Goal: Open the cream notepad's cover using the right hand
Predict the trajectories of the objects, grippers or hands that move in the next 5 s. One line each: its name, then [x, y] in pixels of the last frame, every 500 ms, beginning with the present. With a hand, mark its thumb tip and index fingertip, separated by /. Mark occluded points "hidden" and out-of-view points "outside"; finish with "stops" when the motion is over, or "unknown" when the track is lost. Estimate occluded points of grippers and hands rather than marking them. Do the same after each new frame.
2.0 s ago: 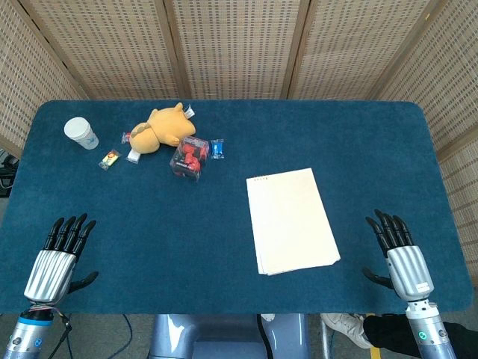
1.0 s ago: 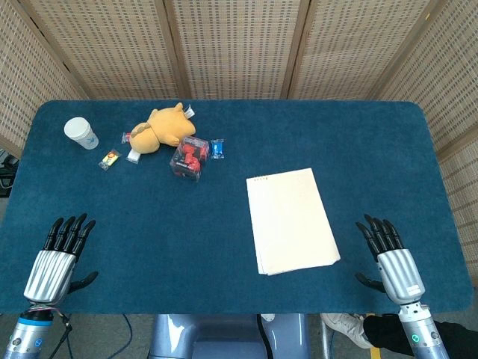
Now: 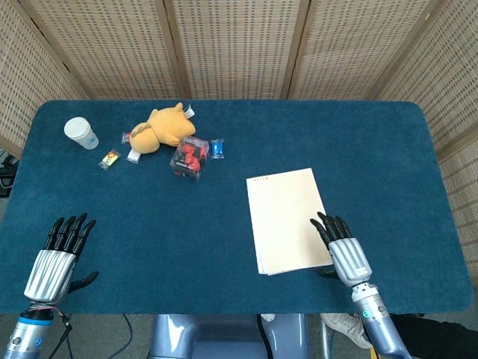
cream notepad: [291, 221] [291, 221] [291, 221] [291, 221] [291, 221] [291, 221] [291, 221] [290, 219] [285, 207] [283, 204] [281, 197]
right robot hand: [315, 269]/[311, 220] [304, 272]/[297, 222] [293, 272]/[287, 223] [292, 269]/[287, 221] [297, 266]/[294, 221] [304, 265]/[302, 222] [306, 270]/[303, 223] [303, 265]/[301, 220] [303, 249]/[302, 210] [299, 244]/[300, 201] [298, 234]/[300, 193]

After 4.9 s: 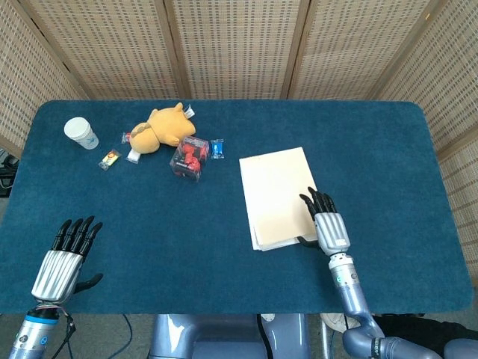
right robot hand: [297, 237]/[300, 194] [300, 226]/[303, 186] [302, 221]/[305, 178] [299, 221]/[297, 185] [299, 217]/[299, 194] [299, 215]/[300, 200] [300, 216]/[301, 203] [300, 213]/[301, 204] [300, 211]/[304, 205] [303, 222]/[307, 215] [306, 232]/[310, 226]

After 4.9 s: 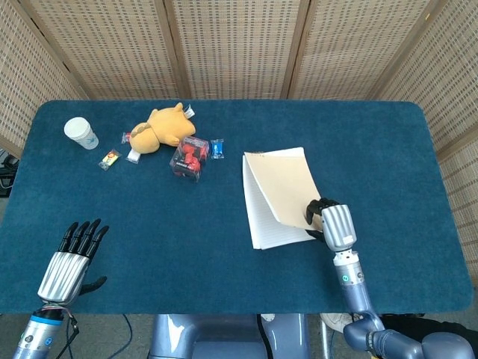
cream notepad: [284, 198] [288, 209] [293, 219] [299, 228] [307, 239] [314, 248] [323, 256] [325, 260] [324, 259] [322, 254] [318, 247]
right robot hand: [305, 230]/[309, 224] [309, 244]/[312, 237] [315, 258]/[318, 250] [324, 270]/[326, 261] [335, 283]/[337, 274] [344, 294]/[347, 285] [357, 302]/[359, 294] [358, 302]/[360, 293] [349, 274]/[351, 266] [335, 237]/[336, 229] [320, 209]/[322, 201]

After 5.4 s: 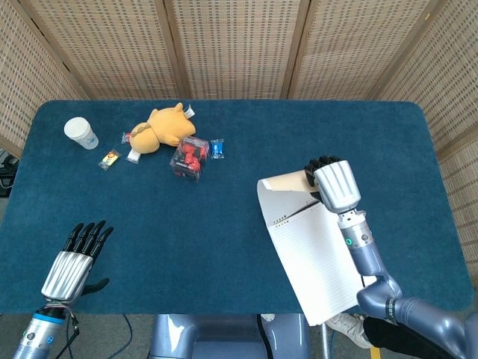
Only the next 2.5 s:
cream notepad: [314, 242] [311, 237] [308, 233] [304, 226] [299, 223] [299, 223]
right robot hand: [310, 193]/[311, 185] [298, 187]/[296, 174] [286, 181]/[278, 157] [280, 181]/[264, 134] [285, 185]/[272, 137] [311, 200]/[300, 153]

